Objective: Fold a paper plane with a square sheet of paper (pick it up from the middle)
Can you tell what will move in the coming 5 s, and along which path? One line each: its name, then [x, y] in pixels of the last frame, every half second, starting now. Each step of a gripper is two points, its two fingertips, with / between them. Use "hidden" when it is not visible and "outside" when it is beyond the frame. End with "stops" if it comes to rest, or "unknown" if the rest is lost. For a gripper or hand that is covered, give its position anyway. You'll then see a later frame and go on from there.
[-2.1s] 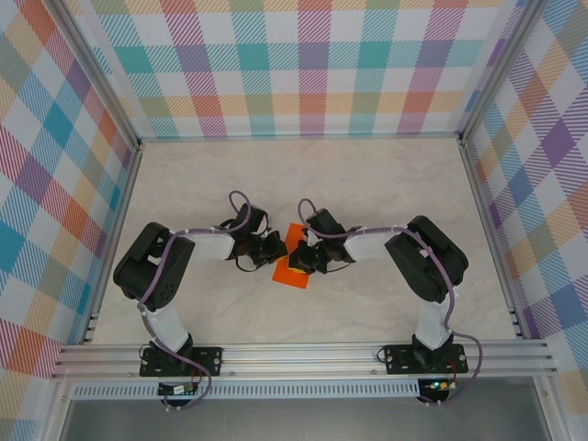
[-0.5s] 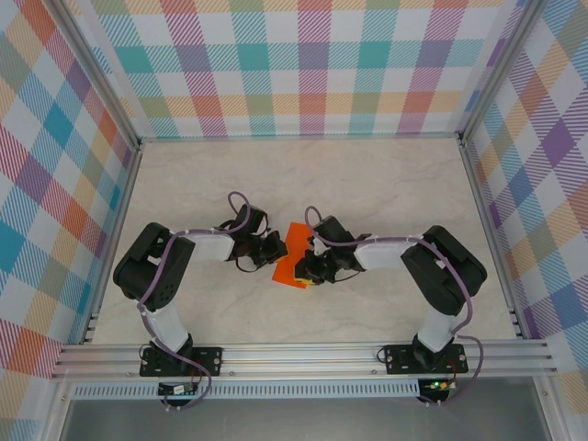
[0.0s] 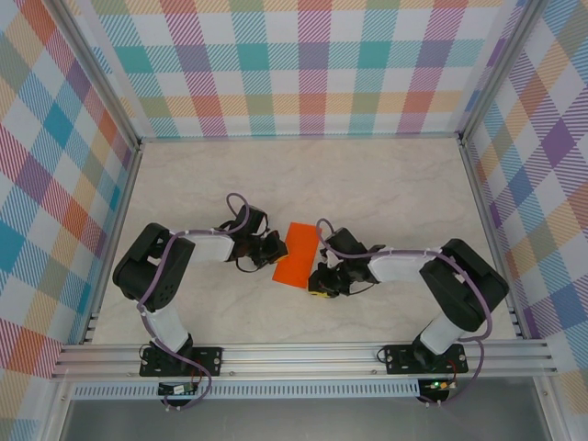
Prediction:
orange folded paper sheet: [297, 255] [293, 255] [292, 255] [292, 255] [311, 232] [310, 239] [308, 247] [307, 254] stops
robot's left gripper: [287, 255]/[287, 255] [281, 259]/[281, 259] [280, 259]/[280, 259] [274, 255]/[279, 252] [236, 246]/[250, 237] [217, 262]/[235, 248] [208, 271]/[227, 256] [228, 274]/[249, 261] [250, 259]/[263, 250] [275, 238]/[281, 234] [289, 237]/[294, 235]
robot's right gripper: [308, 291]/[312, 292] [310, 265]/[318, 270] [300, 261]/[307, 265] [299, 263]/[302, 265] [316, 239]/[318, 239] [343, 229]/[346, 229] [288, 260]/[300, 258] [306, 258]/[313, 260] [297, 266]/[301, 268] [296, 261]/[304, 264] [318, 266]/[328, 271]

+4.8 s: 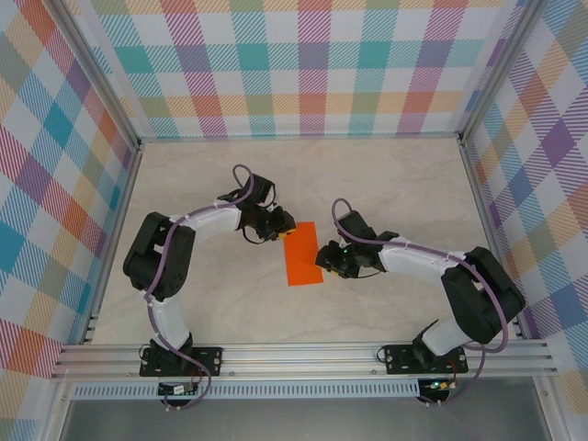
robot's left gripper: [289, 232]/[294, 229] [288, 240]/[293, 237] [288, 240]/[292, 238] [287, 241]/[292, 238] [287, 241]/[292, 238] [286, 241]/[291, 239] [286, 242]/[291, 239] [286, 242]/[291, 239] [273, 239]/[285, 233] [269, 265]/[288, 267] [293, 281]/[312, 296]
robot's right gripper: [317, 264]/[327, 269] [316, 267]/[326, 272] [314, 269]/[324, 274] [313, 272]/[323, 277] [313, 277]/[323, 282] [310, 273]/[319, 279] [300, 256]/[313, 262] [306, 254]/[313, 258] [311, 259]/[311, 259] [305, 259]/[308, 262] [303, 258]/[307, 261]

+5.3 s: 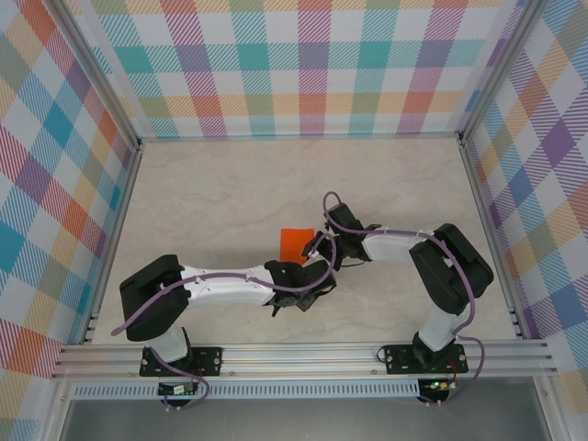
robot's left gripper: [296, 279]/[310, 291] [300, 279]/[300, 279] [297, 273]/[297, 273] [291, 271]/[291, 271] [291, 270]/[291, 270] [289, 272]/[289, 272] [288, 267]/[288, 267] [286, 265]/[286, 265] stops
robot's right gripper: [303, 257]/[307, 261] [303, 259]/[309, 263] [317, 245]/[325, 251] [306, 238]/[310, 240] [302, 241]/[305, 243] stops

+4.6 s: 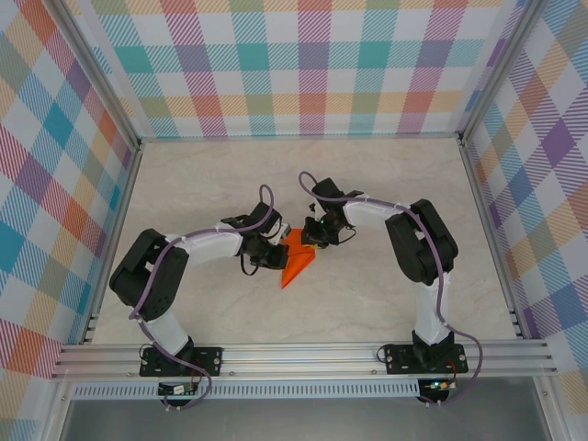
robot's right gripper: [303, 245]/[307, 246] [303, 245]/[307, 246] [303, 245]/[307, 246] [303, 245]/[307, 246] [303, 245]/[307, 246] [303, 245]/[307, 246] [303, 241]/[310, 243] [311, 259]/[312, 259] [290, 277]/[291, 277] [291, 279]/[293, 280] [296, 275]/[298, 276]

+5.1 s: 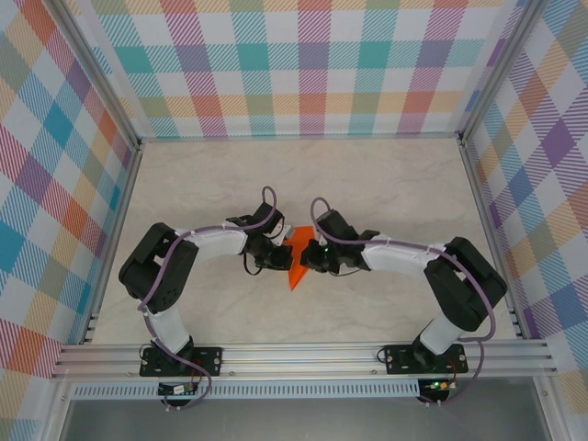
robot's right gripper: [302, 263]/[304, 264] [305, 240]/[308, 241] [306, 243]/[309, 244] [306, 243]/[309, 244] [306, 244]/[308, 244] [306, 244]/[309, 244] [306, 243]/[309, 244] [306, 243]/[308, 244] [304, 243]/[308, 244] [308, 234]/[309, 235] [288, 282]/[288, 282]

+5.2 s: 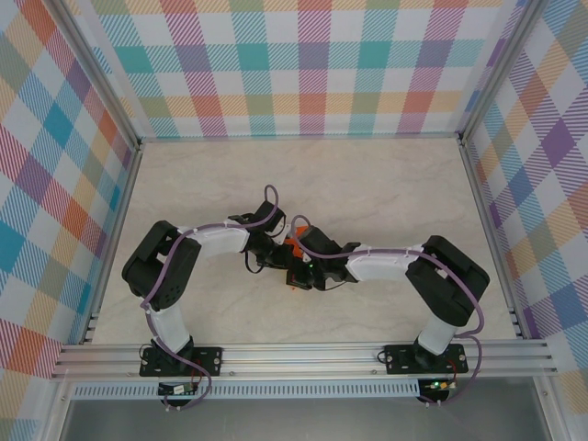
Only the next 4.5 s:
robot's right gripper: [288, 282]/[288, 282] [294, 286]/[294, 286] [295, 284]/[296, 284] [292, 284]/[293, 284] [298, 272]/[299, 273] [302, 272]/[303, 272] [305, 267]/[306, 268] [309, 262]/[310, 262] [311, 252]/[313, 253] [313, 254]/[315, 254]

